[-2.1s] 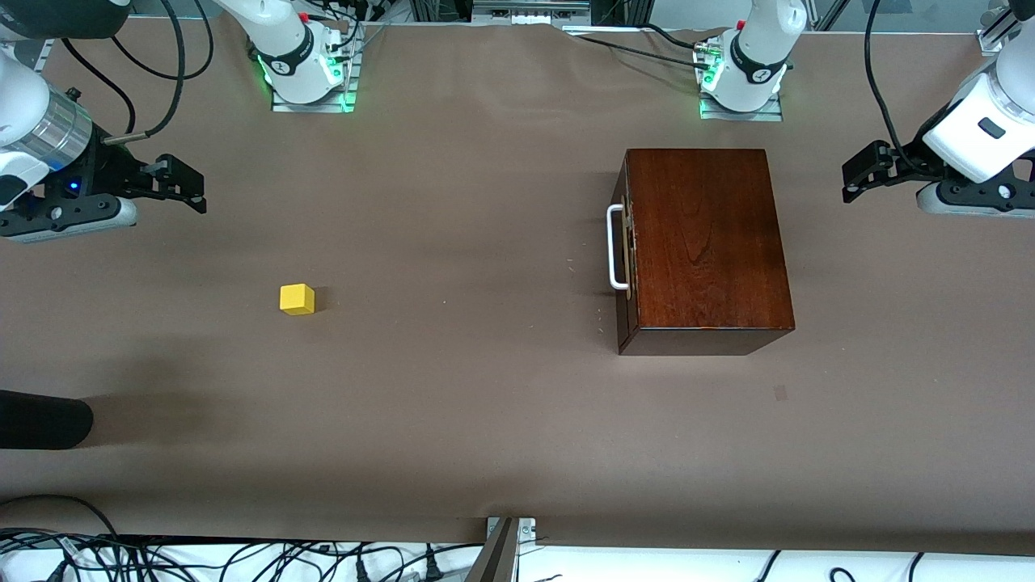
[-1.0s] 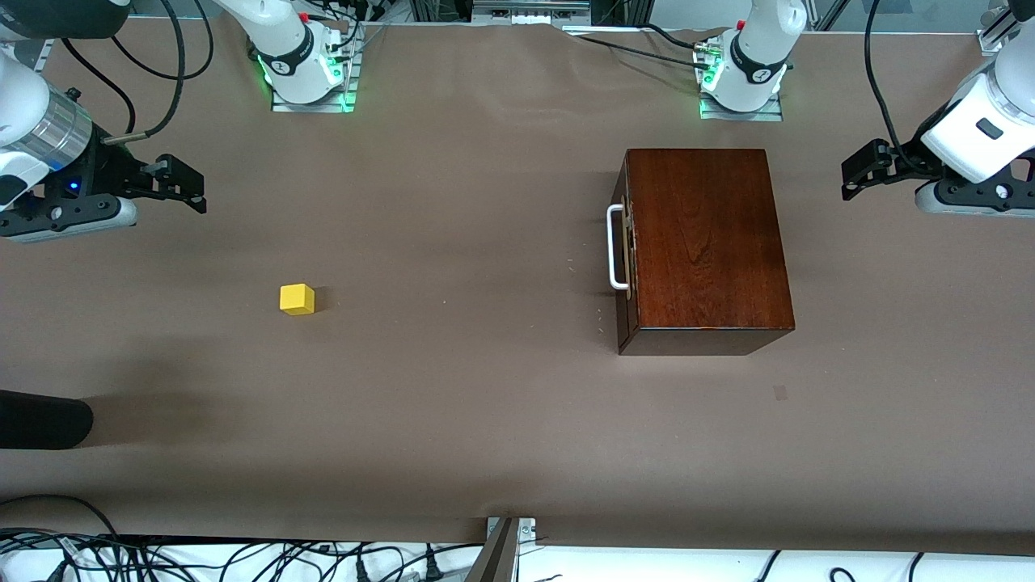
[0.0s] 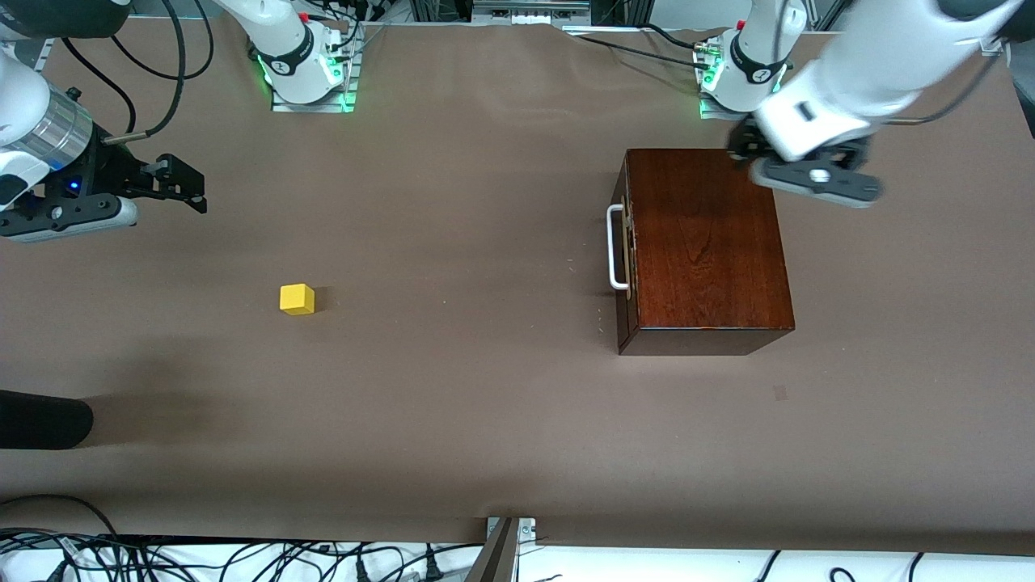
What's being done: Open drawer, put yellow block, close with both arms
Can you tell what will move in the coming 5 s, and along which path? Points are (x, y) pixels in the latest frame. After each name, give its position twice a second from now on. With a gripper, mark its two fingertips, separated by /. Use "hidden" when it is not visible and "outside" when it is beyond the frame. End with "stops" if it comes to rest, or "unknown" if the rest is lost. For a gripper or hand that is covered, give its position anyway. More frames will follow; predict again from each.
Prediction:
yellow block: (298, 299) (298, 299) (298, 299) (298, 299) (298, 299) (298, 299) (298, 299) (298, 299) (297, 302) (304, 311) (377, 288)
wooden drawer with white handle: (689, 249) (689, 249) (689, 249) (689, 249) (681, 249) (652, 249) (637, 249) stops
robot's left gripper: (737, 163)/(800, 178) (602, 205)/(657, 213) (576, 230)/(624, 228) (572, 243)/(615, 239) (561, 249)/(604, 244) (520, 243)/(564, 240) (510, 243)/(555, 240) (552, 232)/(603, 224) (709, 248)/(774, 241) (829, 241)/(895, 229) (875, 229)/(941, 222)
robot's right gripper: (137, 219)/(201, 208) (136, 220)/(200, 208) (128, 219)/(193, 209) (143, 218)/(205, 207) (190, 248)/(244, 239) (234, 269)/(282, 265) (261, 286)/(304, 283) (272, 296)/(313, 293) (286, 297)/(310, 295) (281, 311)/(308, 307) (348, 297)/(377, 285)

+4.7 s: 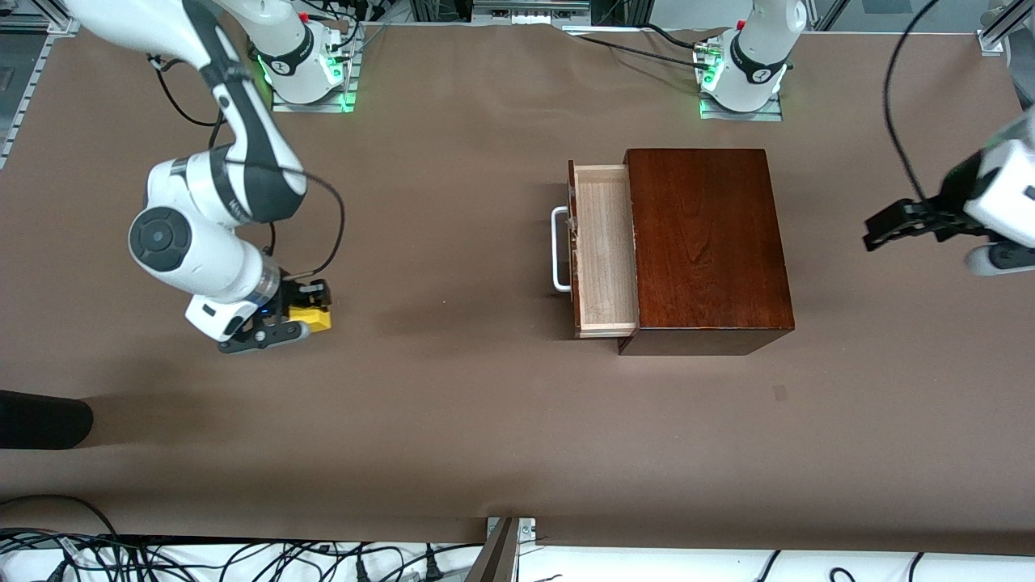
yellow block: (310, 315) (427, 267) (537, 222) (596, 199) (598, 213) (597, 222) stops
robot's left gripper: (869, 242)/(934, 233) (868, 205)/(935, 202) (867, 198)/(935, 196) (865, 193)/(932, 190) (861, 189)/(928, 188) (863, 196)/(931, 194) (863, 196)/(930, 195) (861, 194)/(929, 193) (833, 173)/(896, 184) (710, 158)/(757, 190) (589, 153)/(626, 197)
robot's right gripper: (297, 313)/(325, 307) (411, 269)/(437, 253) (527, 227)/(543, 205) (591, 207)/(597, 184) (593, 227)/(595, 205) (592, 234)/(591, 213) (590, 239)/(589, 216) (594, 242)/(595, 204) (543, 262)/(563, 219) (351, 332)/(405, 288) (186, 277)/(253, 246)

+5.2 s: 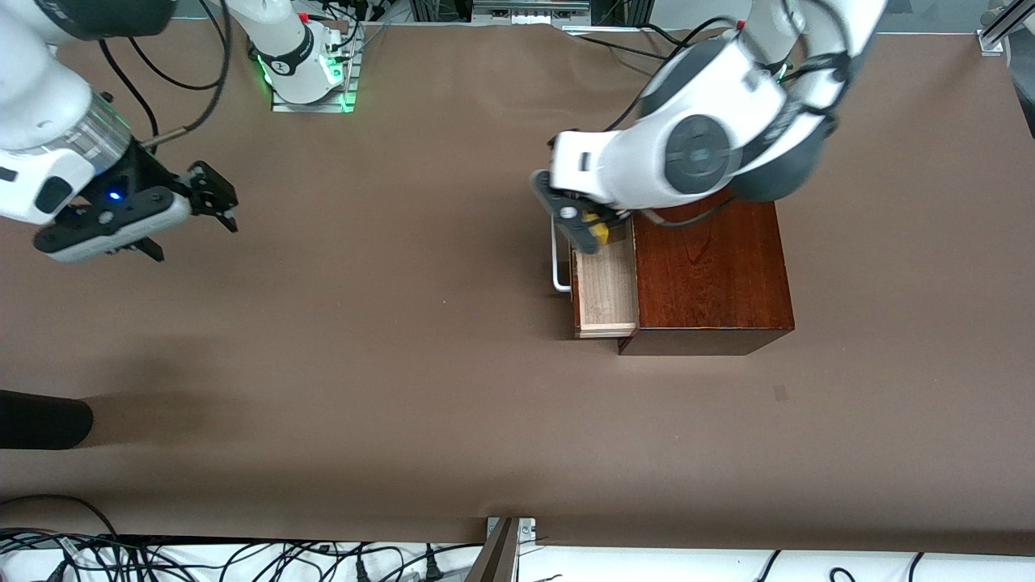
wooden drawer with white handle: (634, 249) (634, 249) (637, 249) (650, 249) (679, 249) (689, 249) stops
robot's left gripper: (559, 161)/(591, 207) (546, 211)/(550, 257) (548, 218)/(543, 261) (570, 216)/(567, 260) (607, 222)/(608, 267) (597, 220)/(605, 267) (658, 227)/(683, 277) (777, 243)/(826, 291) (842, 256)/(913, 288) (839, 234)/(909, 244) (842, 200)/(912, 205)
robot's right gripper: (162, 253)/(229, 228) (136, 215)/(201, 204) (127, 217)/(192, 207) (127, 218)/(192, 208) (130, 214)/(195, 204) (134, 212)/(197, 202) (132, 215)/(195, 205) stops

